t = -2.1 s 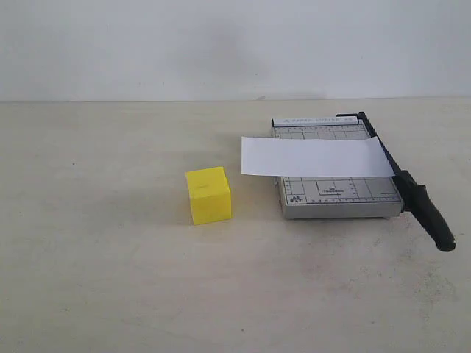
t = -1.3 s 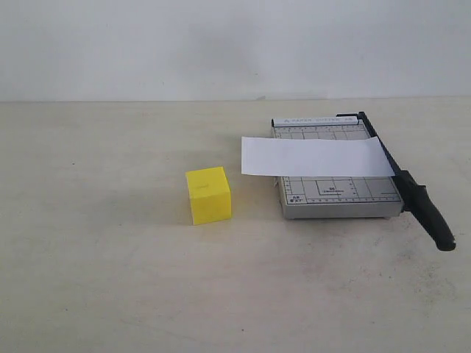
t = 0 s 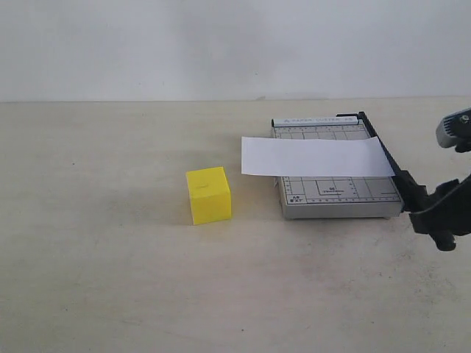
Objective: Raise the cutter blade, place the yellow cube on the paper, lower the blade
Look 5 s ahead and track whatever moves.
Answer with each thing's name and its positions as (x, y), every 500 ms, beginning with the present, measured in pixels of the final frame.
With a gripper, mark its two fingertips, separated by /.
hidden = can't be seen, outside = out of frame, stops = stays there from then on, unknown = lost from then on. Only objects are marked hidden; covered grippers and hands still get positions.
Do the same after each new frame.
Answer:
black cutter blade with handle: (409, 184) (409, 184) (410, 181) (415, 167) (422, 126) (421, 109) stops
robot's right gripper: (435, 201)/(467, 191) (400, 212)/(443, 212) (411, 231)/(427, 231) (422, 190)/(438, 191) (434, 140)/(452, 142) (445, 87)/(447, 87) outside outside outside outside outside

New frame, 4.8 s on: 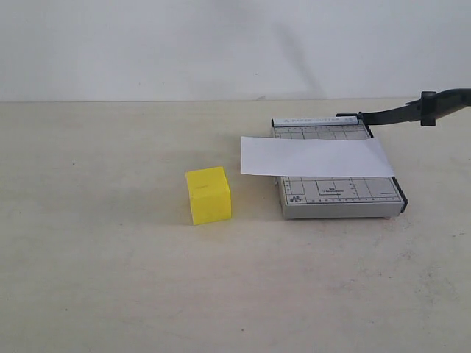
white paper strip: (316, 157) (316, 157) (316, 157) (316, 157) (317, 157) (326, 155) (334, 155) (338, 156) stops
robot's left gripper: outside (155, 76)/(157, 77) (321, 147)/(324, 148) (343, 147)/(346, 149) (332, 152)/(335, 153) (350, 158)/(353, 158) (362, 157)/(365, 158) (369, 99)/(372, 99) (298, 121)/(301, 121) (193, 165)/(196, 165) (168, 186)/(237, 174)

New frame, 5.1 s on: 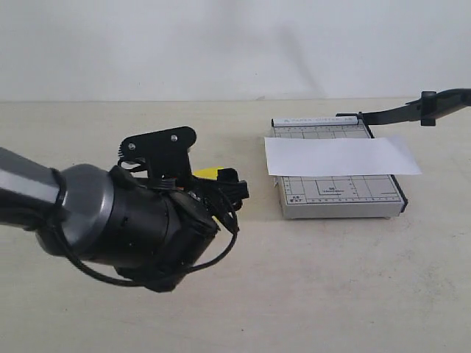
yellow cube: (208, 195) (212, 193) (213, 191) hidden hidden hidden (237, 128) (324, 98) (339, 120) (337, 112) (337, 129)
robot's left gripper: (168, 193)/(235, 179) (194, 163)/(258, 155) (201, 163)/(262, 158) (192, 157)/(251, 161) (191, 156)/(229, 158) (185, 154)/(223, 159) (232, 95)/(270, 117) (343, 42)/(381, 73) (356, 74)/(390, 102) (349, 62)/(387, 87) (356, 84)/(391, 110)

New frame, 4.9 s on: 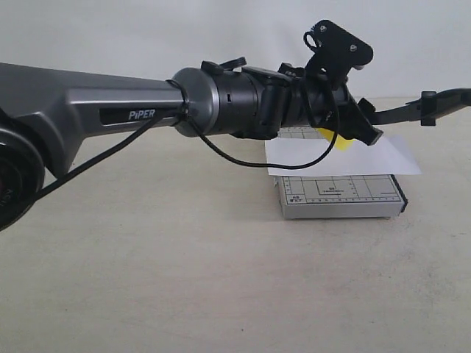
yellow cube: (339, 126) (327, 143) (333, 152) (340, 152) stops
white paper strip: (341, 156) (330, 156) (335, 159) stops
robot's left gripper: (351, 83)/(387, 108) (355, 109)/(389, 135) (356, 111)/(389, 137) (348, 91)/(397, 128) (359, 30)/(412, 52) (358, 100)/(362, 101) (208, 128)/(211, 128) (33, 70)/(36, 70) outside stops

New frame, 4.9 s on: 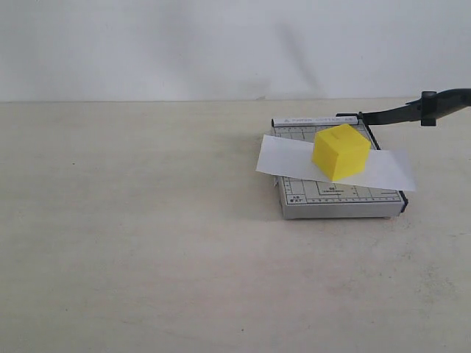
black cutter blade with handle: (421, 109) (421, 109) (421, 109) (417, 134) (413, 160) (408, 185) stops
robot's right gripper: outside outside (428, 82)/(469, 75) (437, 99)/(456, 96) (431, 125)/(450, 123) (410, 222)/(426, 220) (406, 225)/(426, 223) outside outside outside outside

